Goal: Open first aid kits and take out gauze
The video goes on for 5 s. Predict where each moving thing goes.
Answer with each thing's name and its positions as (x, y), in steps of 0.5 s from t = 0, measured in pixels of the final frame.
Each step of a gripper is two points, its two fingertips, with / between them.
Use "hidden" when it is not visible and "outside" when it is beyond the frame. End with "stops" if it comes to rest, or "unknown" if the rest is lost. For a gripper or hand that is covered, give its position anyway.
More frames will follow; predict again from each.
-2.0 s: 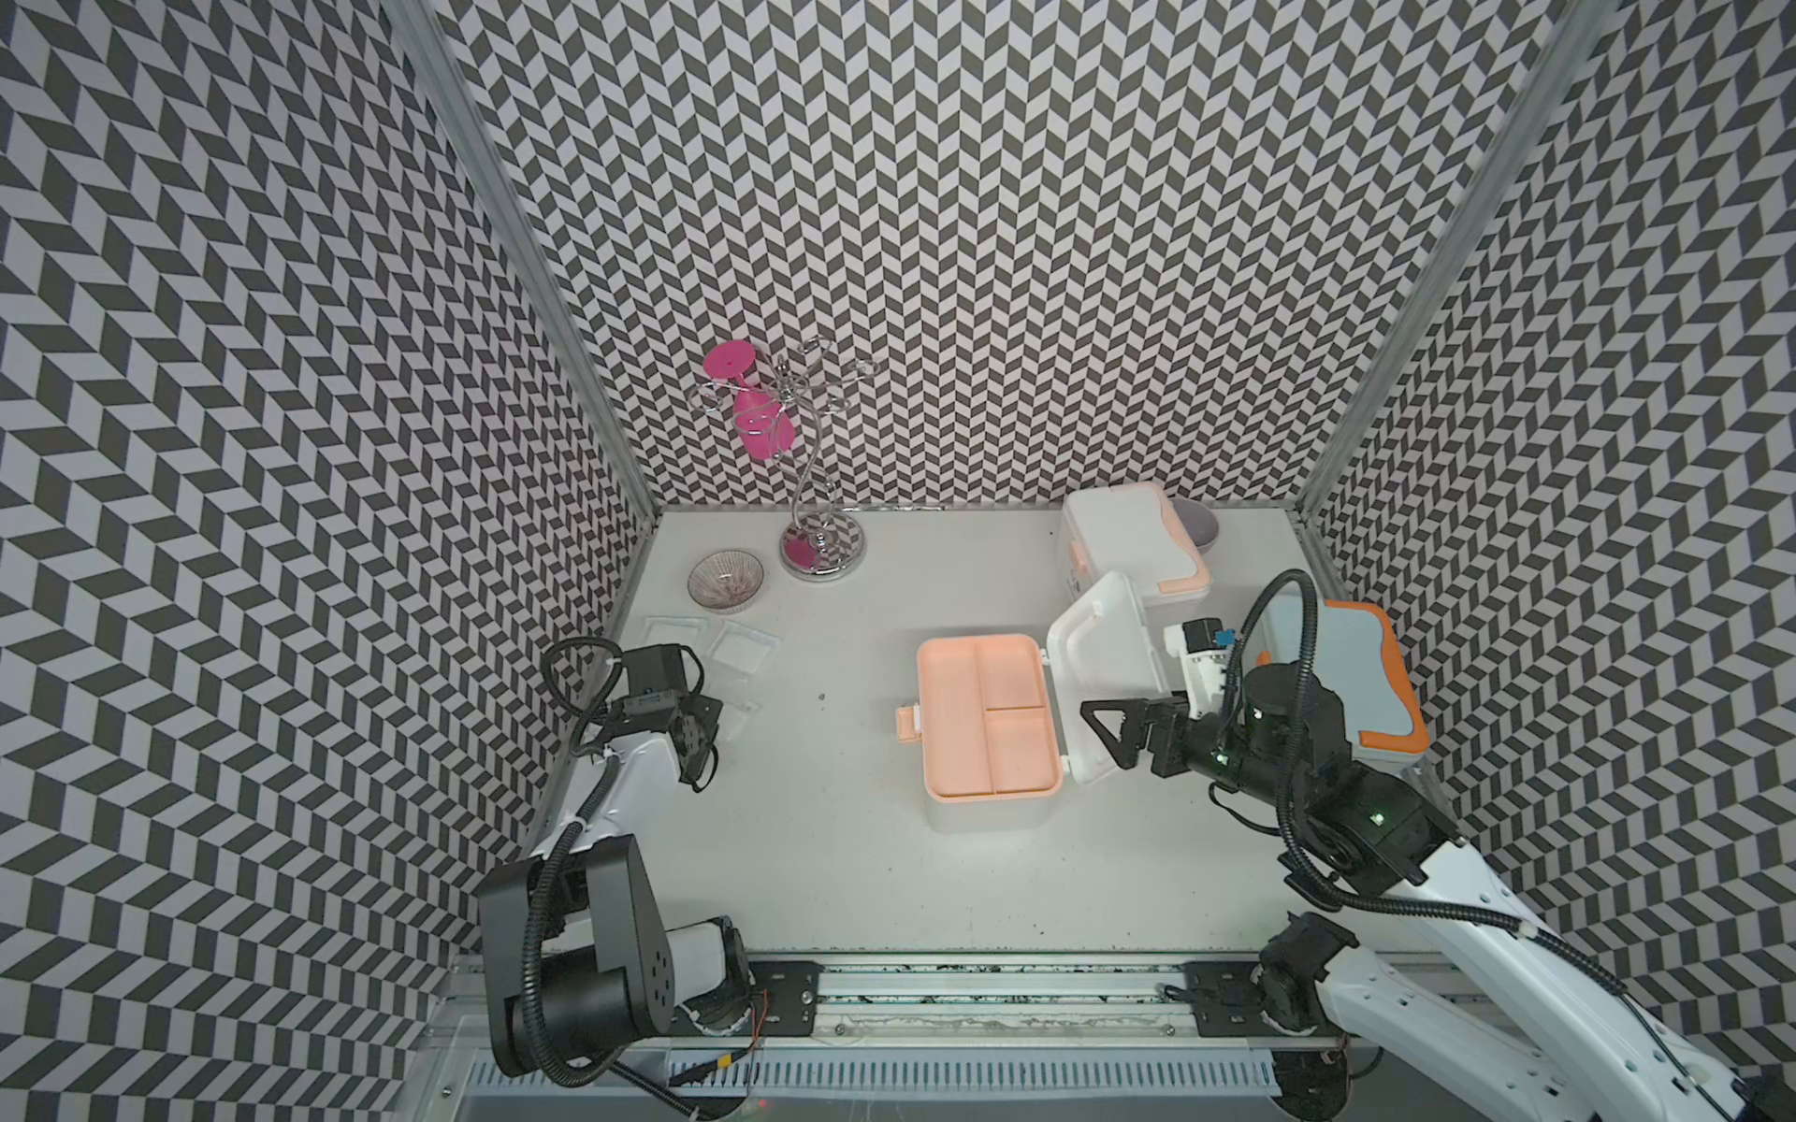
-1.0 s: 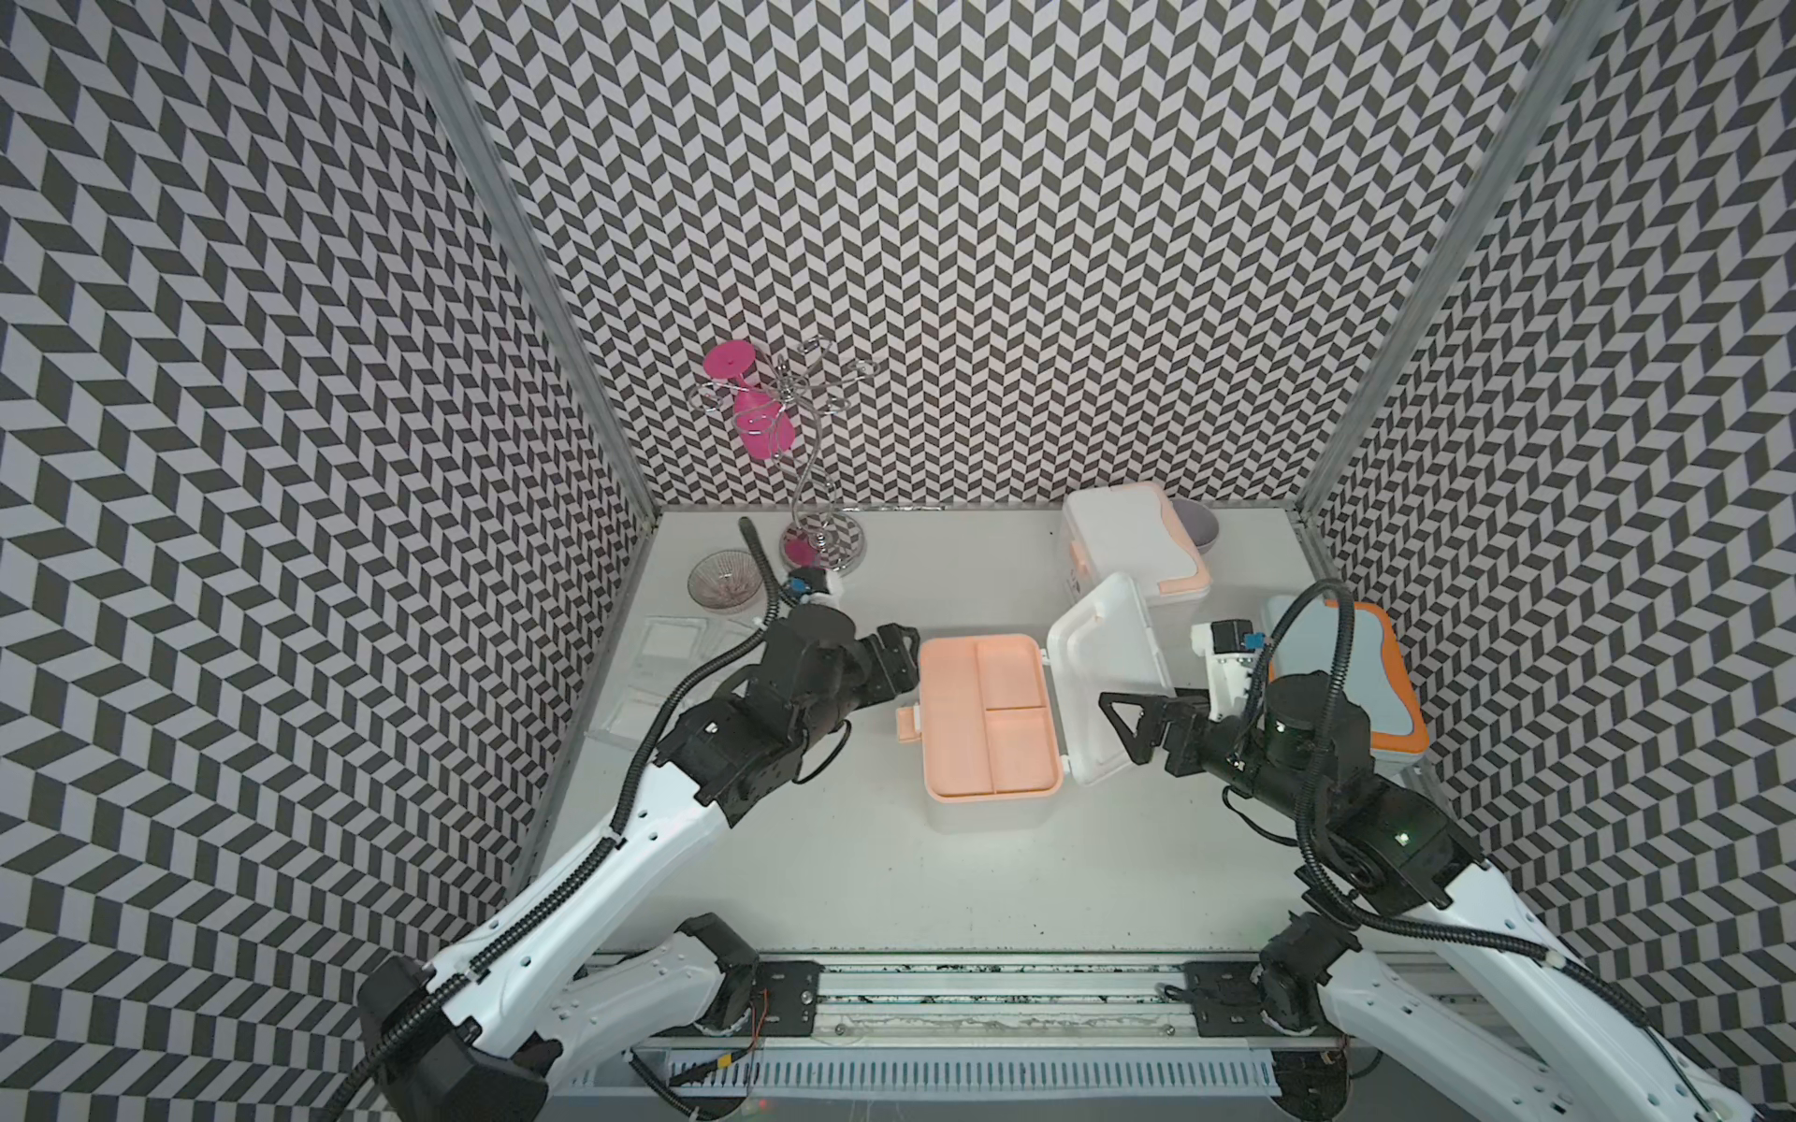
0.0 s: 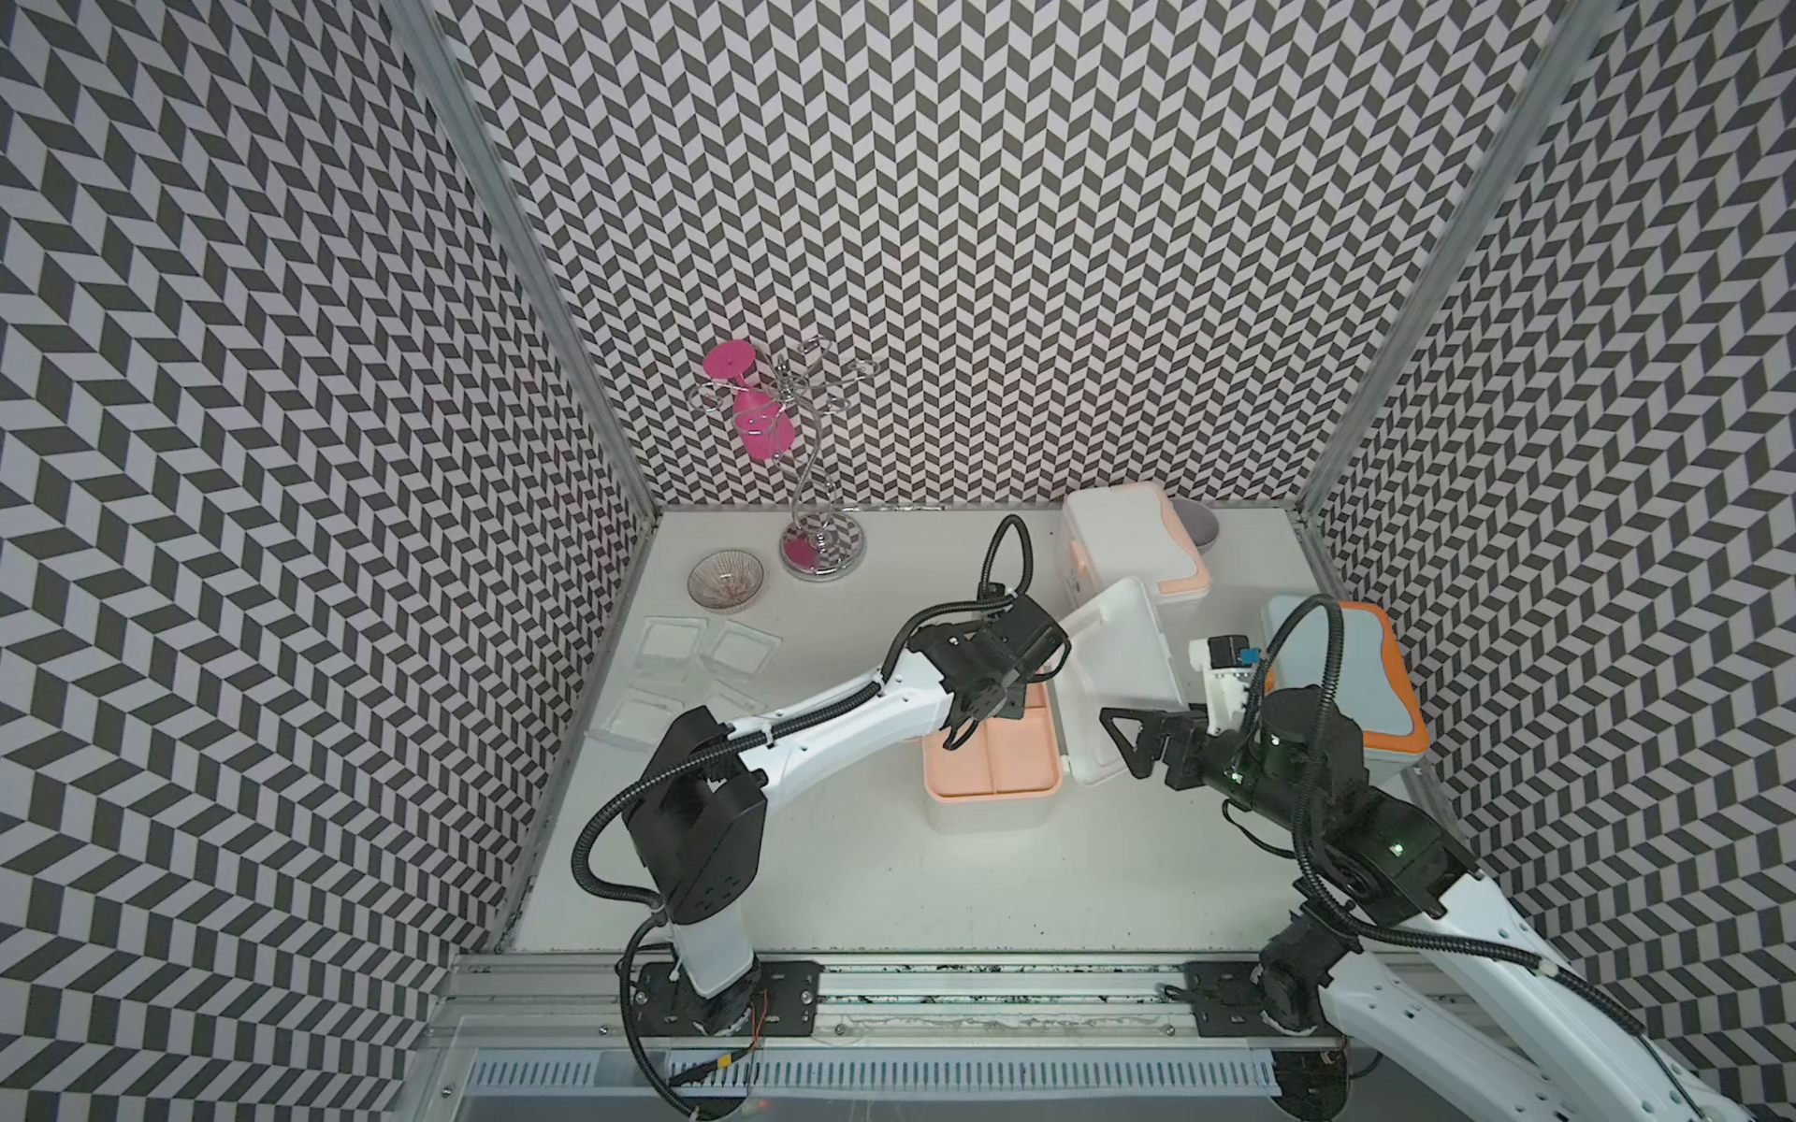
peach divided tray: (988, 715) (988, 715) (970, 719) (964, 684) (862, 635) (719, 643) (695, 668) (789, 664) (935, 698) (976, 707) (976, 710)
robot's left gripper: (963, 678)/(1002, 683) (966, 681)/(987, 684) (980, 673)/(981, 673) (984, 653)/(986, 653) (873, 575)/(875, 575) (661, 622)/(662, 621) (657, 634)/(659, 633) (761, 615)/(762, 615) (947, 640)/(949, 640) (977, 646)/(978, 646) (979, 662)/(980, 662)

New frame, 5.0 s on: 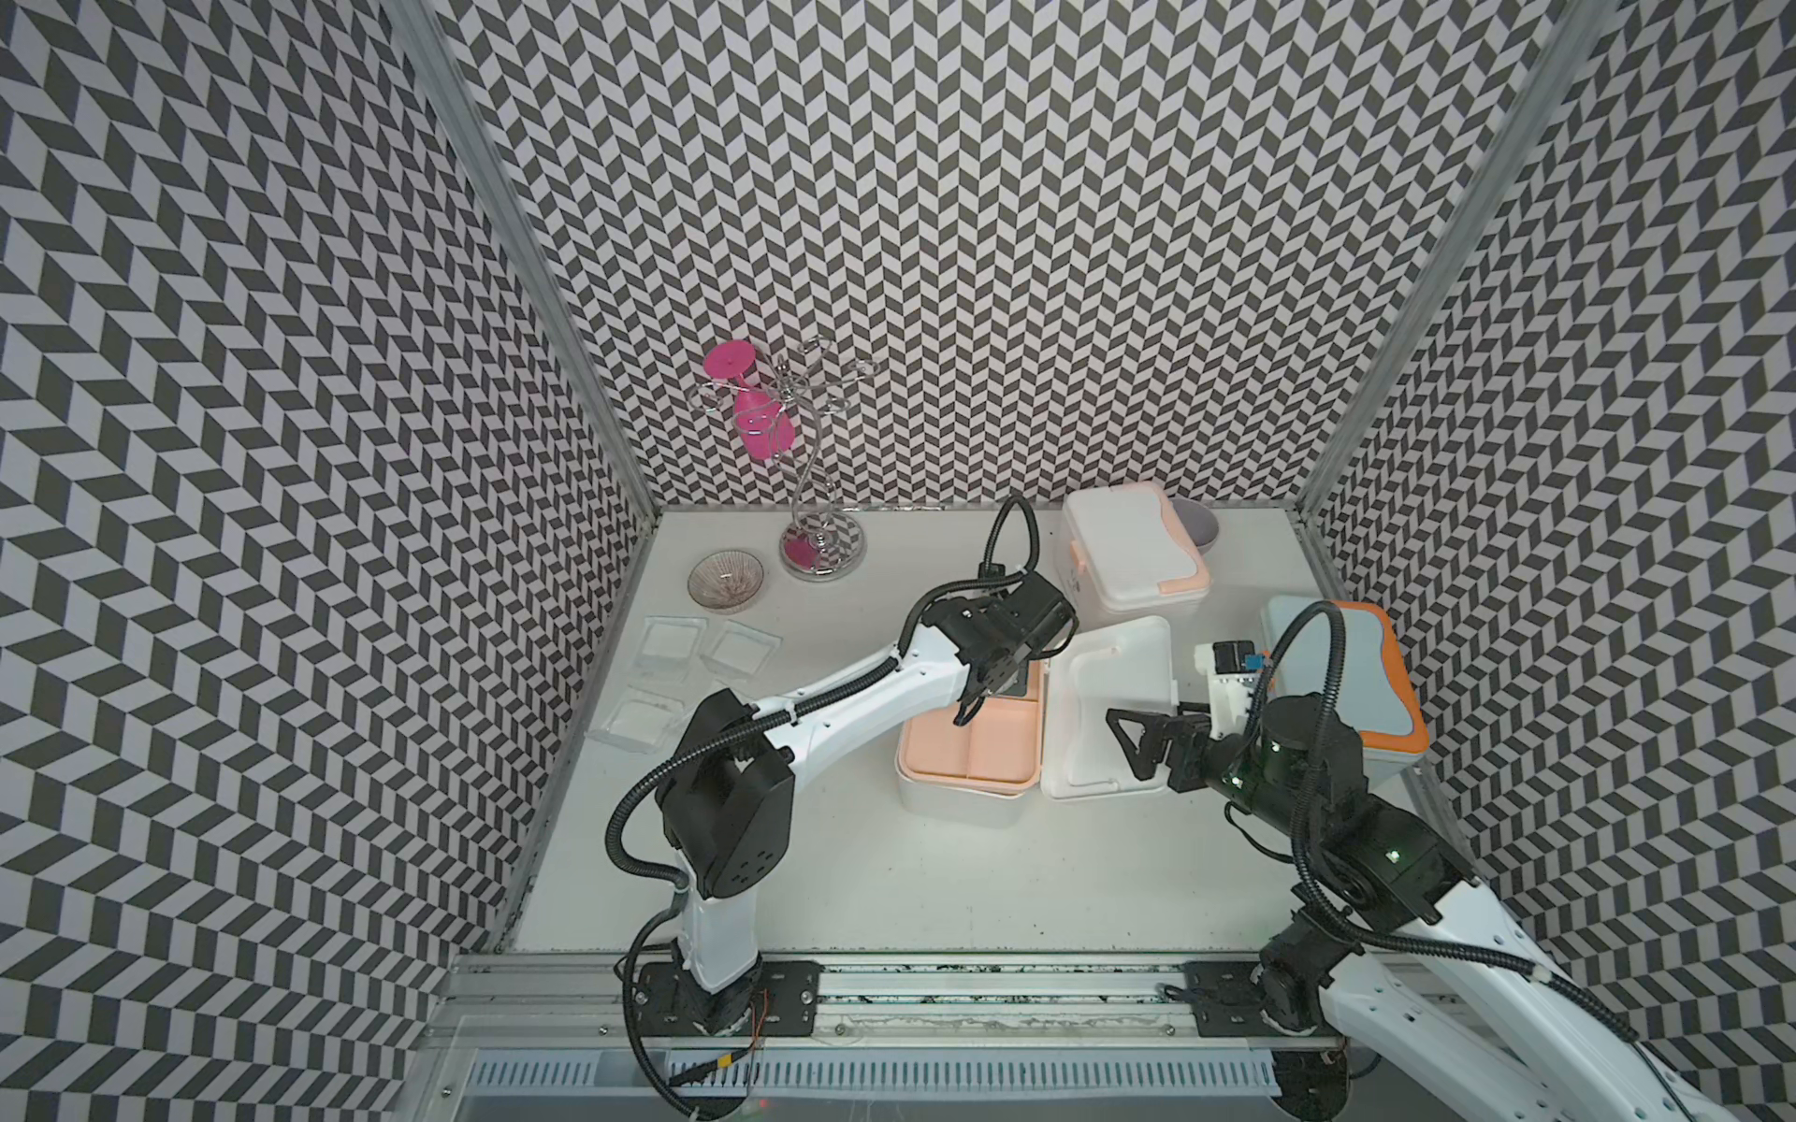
robot's left gripper: (979, 662)/(980, 662) (977, 669)/(978, 670) (977, 670)/(978, 670) (953, 668)/(1014, 674) (882, 721)/(954, 721) (901, 760)/(965, 759) (940, 769)/(999, 774) (939, 758)/(998, 763) (864, 756)/(925, 749) (875, 757)/(934, 750) (863, 743)/(911, 724)
robot's right gripper: (1109, 713)/(1168, 707) (1110, 710)/(1169, 703) (1110, 709)/(1169, 703) (1108, 710)/(1166, 705) (1105, 712)/(1160, 708) (1099, 707)/(1152, 701) (1088, 693)/(1129, 679) (1023, 726)/(1059, 698) (971, 755)/(1007, 722) (971, 759)/(1021, 735) (1050, 682)/(1110, 676)

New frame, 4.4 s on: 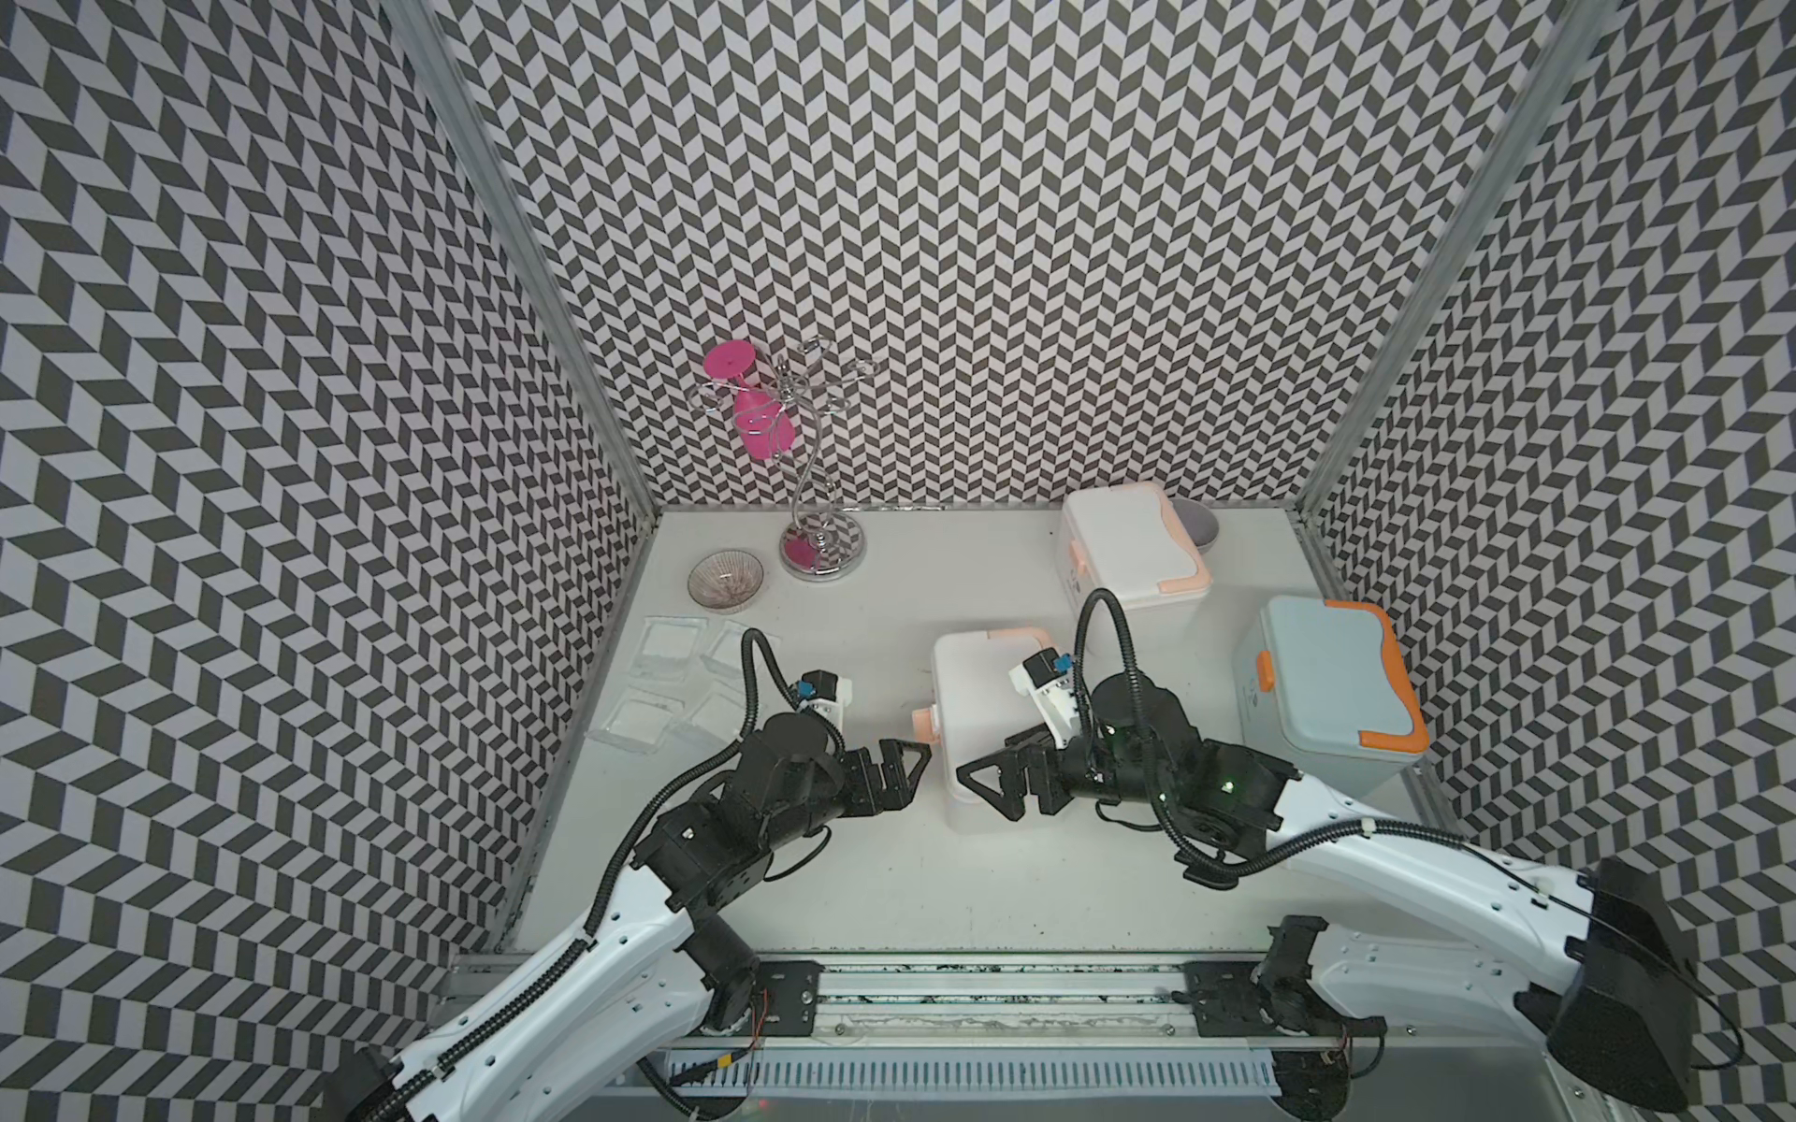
robot's left gripper: (868, 758)/(928, 751) (872, 747)/(924, 732) (903, 749)/(935, 733) (922, 753)/(951, 736) (938, 747)/(961, 728) (937, 737)/(958, 718) (927, 733)/(948, 714) (916, 740)/(941, 720) (906, 733)/(934, 713) (894, 715)/(923, 699) (893, 696)/(913, 691)
robot's right gripper: (959, 772)/(1005, 746) (1045, 687)/(1104, 680) (1027, 706)/(1077, 696) (1017, 721)/(1063, 707) (1017, 722)/(1062, 708) (1018, 724)/(1063, 710) stops

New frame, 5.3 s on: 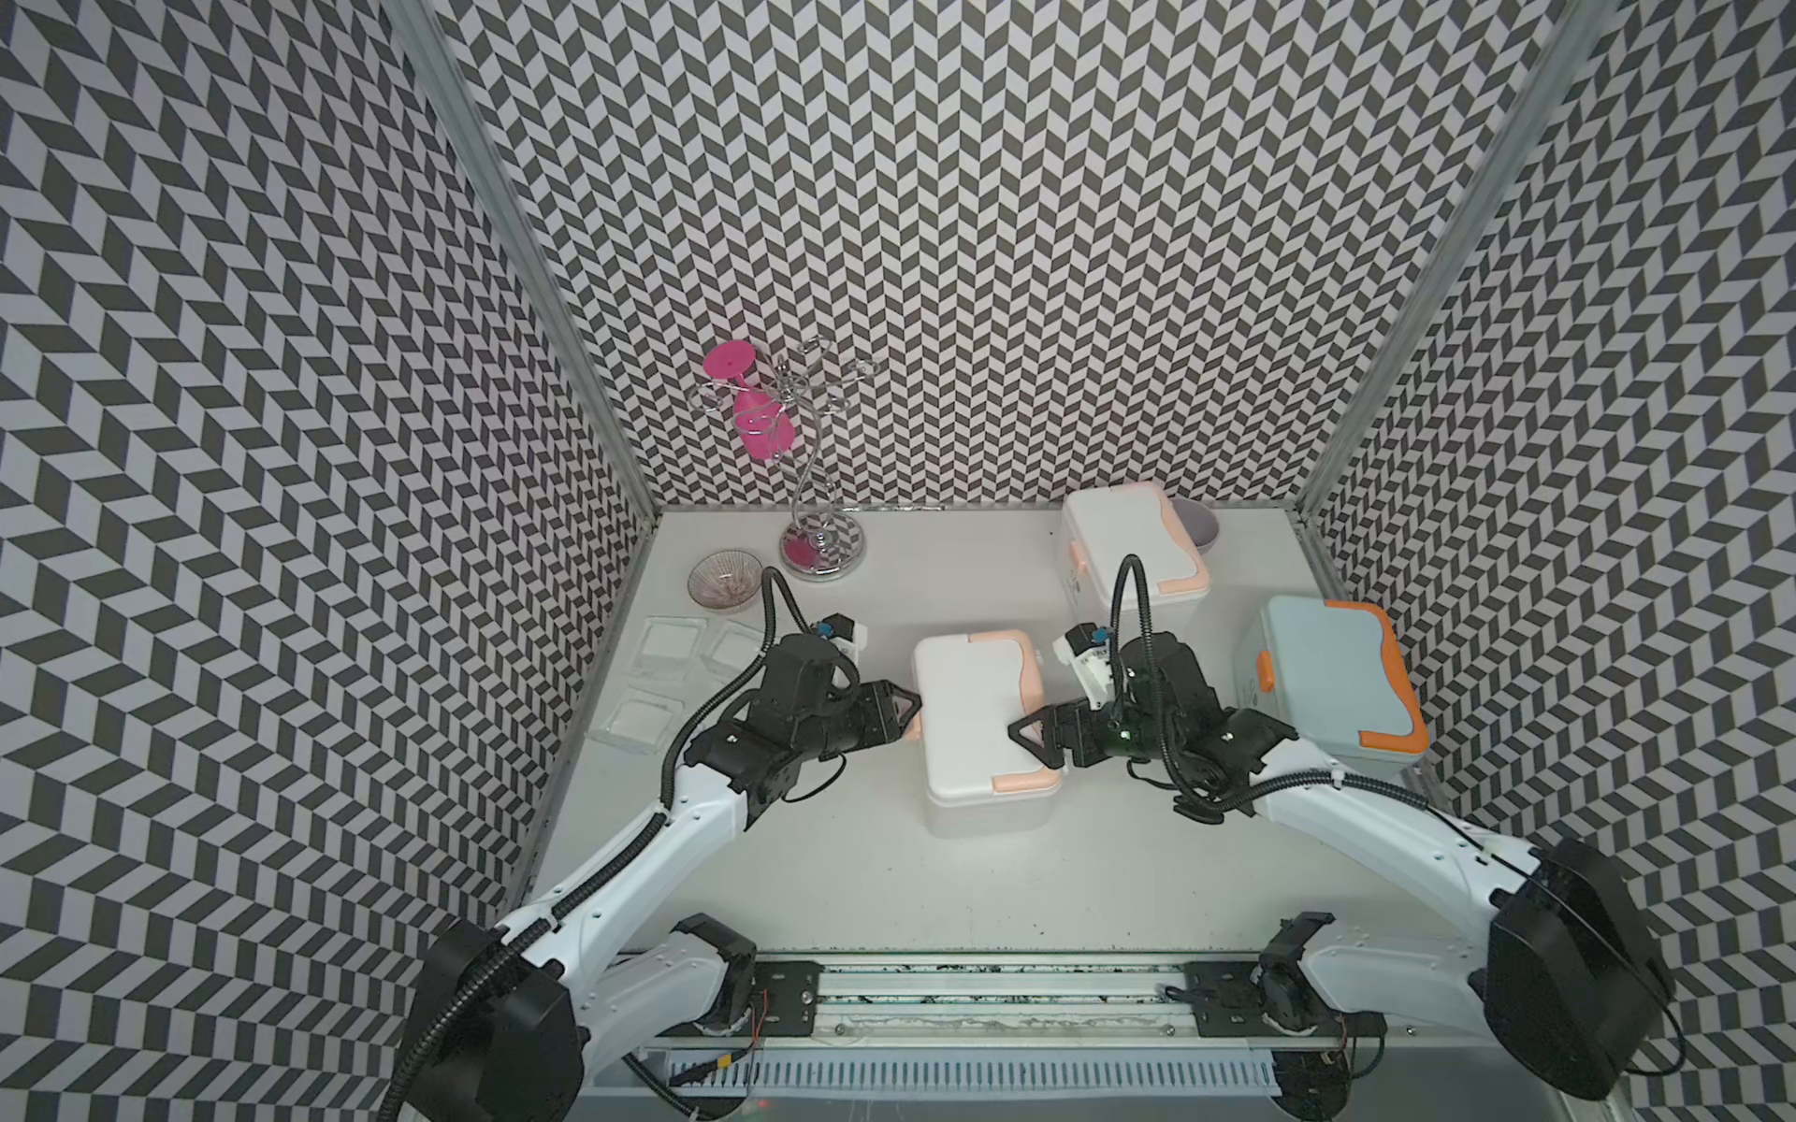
robot's left gripper: (899, 707)/(921, 702) (902, 707)/(919, 703) (900, 707)/(917, 703) (898, 705)/(925, 699) (903, 701)/(914, 698) (907, 705)/(908, 704) (912, 702)/(913, 702) (907, 706)/(915, 704) (890, 714)/(932, 704) (915, 735)/(956, 723) (906, 697)/(945, 680)
robot's right gripper: (1009, 731)/(1052, 718) (1006, 728)/(1048, 715) (1004, 726)/(1045, 714) (1003, 726)/(1044, 713) (1001, 725)/(1042, 712) (998, 722)/(1039, 710) (996, 720)/(1037, 708) (994, 717)/(1034, 705) (993, 716)/(1033, 704) (998, 724)/(1039, 712) (983, 694)/(1027, 687)

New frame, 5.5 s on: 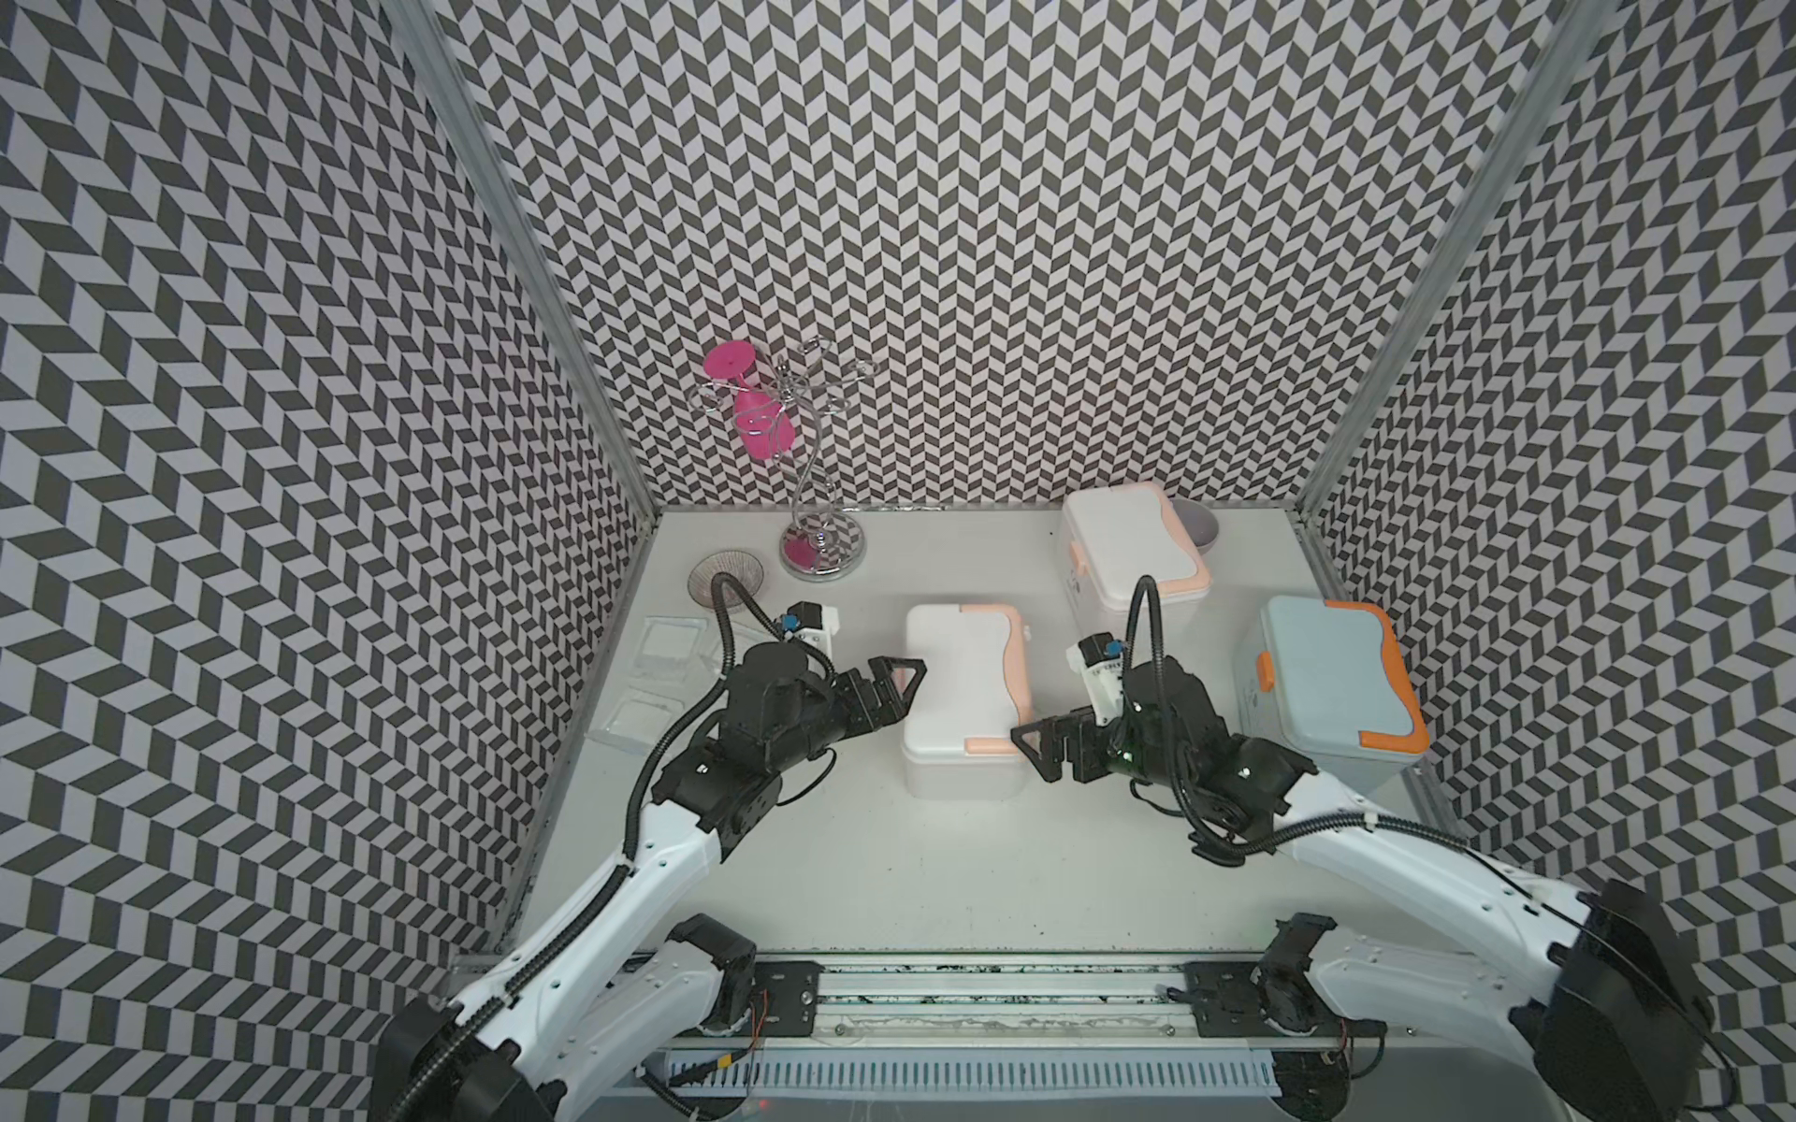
white first aid kit with peach handle: (968, 698) (949, 674) (928, 627) (916, 569) stops
white first aid kit with peach handle: (1134, 561) (1134, 561) (1134, 561) (1134, 561) (1134, 561) (1134, 561) (1115, 575) (1096, 589) (1087, 598) stops
robot's left gripper: (874, 683)/(924, 667) (834, 734)/(886, 721) (821, 749)/(875, 736) (820, 750)/(875, 738) (894, 731)/(956, 727) (1060, 612)/(1127, 613) (1073, 580)/(1127, 570) (1066, 646)/(1120, 642) (1067, 712)/(1124, 722) (1020, 535)/(1086, 542) (1037, 560)/(1099, 572)
robot's right gripper: (1012, 734)/(1067, 717) (973, 815)/(1036, 787) (946, 674)/(1000, 656) (924, 606)/(976, 590) (999, 560)/(1060, 549) (1167, 513)/(1223, 537) (1164, 538)/(1199, 564) (1129, 585)/(1166, 603) (1100, 663)/(1144, 672) (1107, 620)/(1155, 639) (1112, 587)/(1155, 614)

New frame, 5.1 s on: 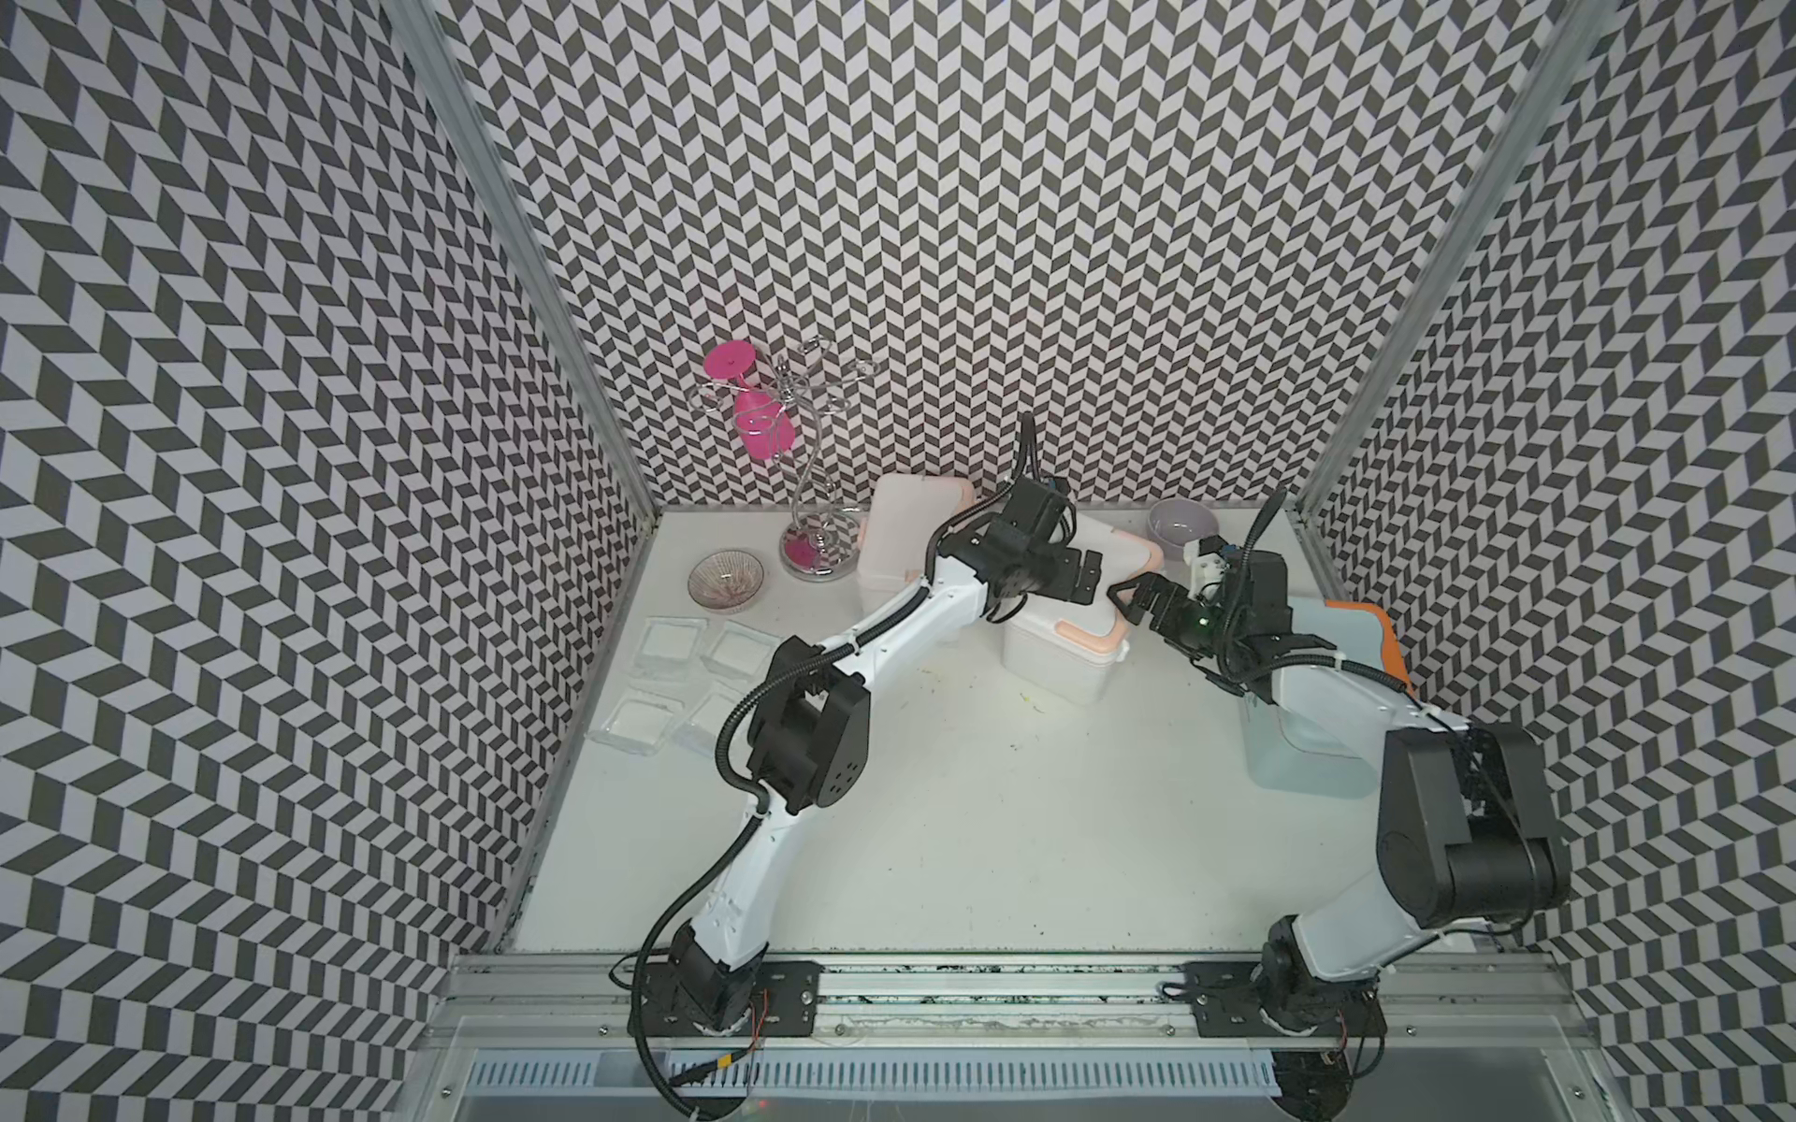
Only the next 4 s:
white first aid kit with peach handle: (1080, 611) (1083, 623) (1073, 626) (1078, 629) (1081, 640) (1056, 671) (1031, 702) (1009, 727) (1003, 729)
robot's left gripper: (1038, 564)/(1101, 577) (1038, 658)/(1101, 674) (1015, 656)/(1079, 669) (1011, 597)/(1073, 603) (1023, 623)/(1086, 632) (963, 709)/(1024, 715) (910, 727)/(962, 721) (911, 743)/(945, 730) (933, 745)/(952, 733)
robot's right gripper: (1111, 588)/(1153, 615) (1107, 623)/(1149, 642) (1100, 648)/(1154, 666) (1120, 590)/(1169, 615) (1099, 588)/(1131, 602) (1041, 670)/(1078, 672) (1030, 709)/(1075, 707) (1029, 707)/(1072, 697) (1024, 715)/(1059, 706)

